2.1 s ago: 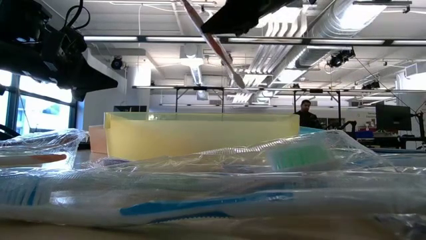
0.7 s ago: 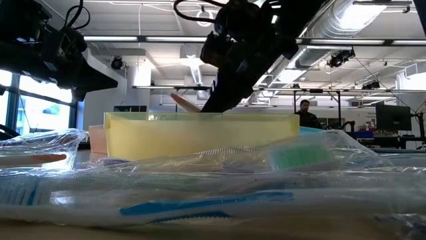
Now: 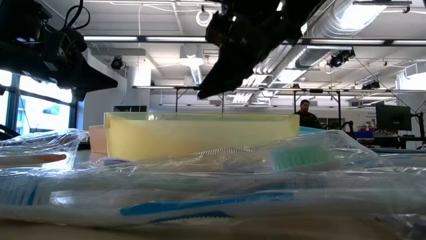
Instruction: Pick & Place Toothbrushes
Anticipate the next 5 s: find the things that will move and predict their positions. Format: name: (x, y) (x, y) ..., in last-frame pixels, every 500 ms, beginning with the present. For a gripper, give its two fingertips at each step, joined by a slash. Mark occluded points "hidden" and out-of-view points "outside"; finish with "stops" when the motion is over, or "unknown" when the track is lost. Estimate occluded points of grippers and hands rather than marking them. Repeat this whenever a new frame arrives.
robot's right gripper: (202, 87)/(202, 93) (223, 49)/(223, 50) (217, 43)/(217, 43) (198, 24)/(198, 24) (194, 31)/(194, 31) (196, 38)/(196, 38) (196, 39)/(196, 39) (196, 39)/(196, 39) (196, 39)/(196, 40) (196, 38)/(196, 38) (213, 31)/(213, 31)

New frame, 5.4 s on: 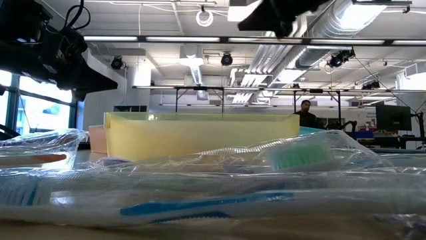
robot's right gripper: (241, 27)/(241, 27) (268, 27)/(268, 27) (277, 47)/(277, 47) (327, 66)/(327, 66) (372, 77)/(372, 77) outside outside outside outside outside outside

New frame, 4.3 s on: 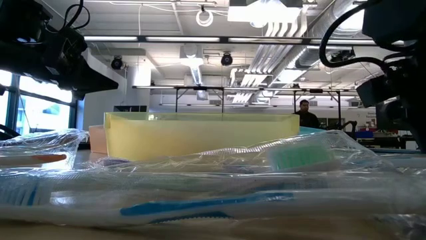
wrapped green toothbrush: (417, 160) (417, 160) (406, 152) (395, 143) (367, 126) (313, 95) (259, 64) hidden hidden hidden hidden
robot's right gripper: outside outside outside outside (356, 114)/(356, 114) (294, 72)/(294, 72) (256, 61)/(256, 61) (253, 103)/(253, 103) (268, 130)/(268, 130) (278, 138)/(278, 138) (275, 139)/(275, 139)

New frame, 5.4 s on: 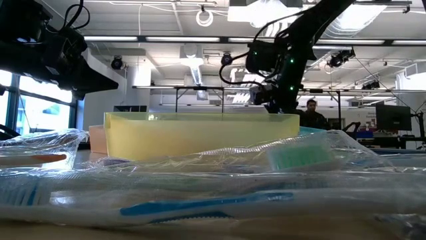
robot's right gripper: (277, 137)/(274, 133) (271, 122)/(269, 119) (269, 85)/(269, 85) (298, 60)/(298, 60) (340, 62)/(340, 63) (365, 53)/(365, 53) outside outside outside outside outside

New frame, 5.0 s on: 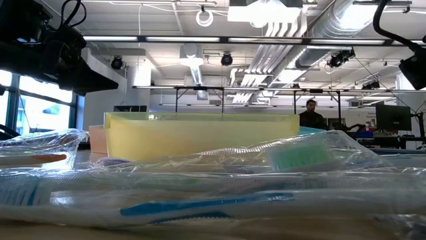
wrapped blue toothbrush: hidden hidden hidden hidden hidden hidden (411, 136) (376, 120) (303, 72) (265, 52) (259, 59)
robot's left gripper: (116, 89)/(116, 89) (116, 89)/(116, 89) (116, 89)/(116, 89) (116, 89)/(116, 89) (116, 89)/(116, 89) (116, 89)/(116, 89) (116, 88)/(116, 88) (119, 83)/(119, 83) (122, 65)/(122, 65) (122, 66)/(122, 66) (123, 54)/(123, 54)
robot's right gripper: outside outside outside outside outside outside outside (405, 133)/(406, 133) (309, 90)/(310, 90) (269, 72)/(270, 72) (266, 80)/(267, 80)

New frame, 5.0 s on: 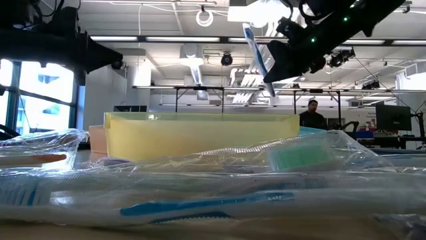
wrapped blue toothbrush: (259, 59) (256, 55) (253, 48) (251, 45) (250, 42) (250, 42) (250, 41) stops
robot's left gripper: (123, 54)/(123, 54) (127, 63)/(127, 63) (137, 58)/(137, 58) (164, 60)/(164, 60) (192, 53)/(192, 53) (207, 47)/(207, 47) (220, 49)/(220, 49) (222, 53)/(221, 48) (229, 53)/(228, 48) (234, 52)/(234, 46) (240, 51)/(240, 45)
robot's right gripper: (266, 80)/(267, 80) (258, 71)/(259, 72) (255, 66)/(256, 66) (254, 65)/(255, 65) (252, 63)/(253, 64) (252, 63)/(253, 64) (252, 63)/(252, 63) stops

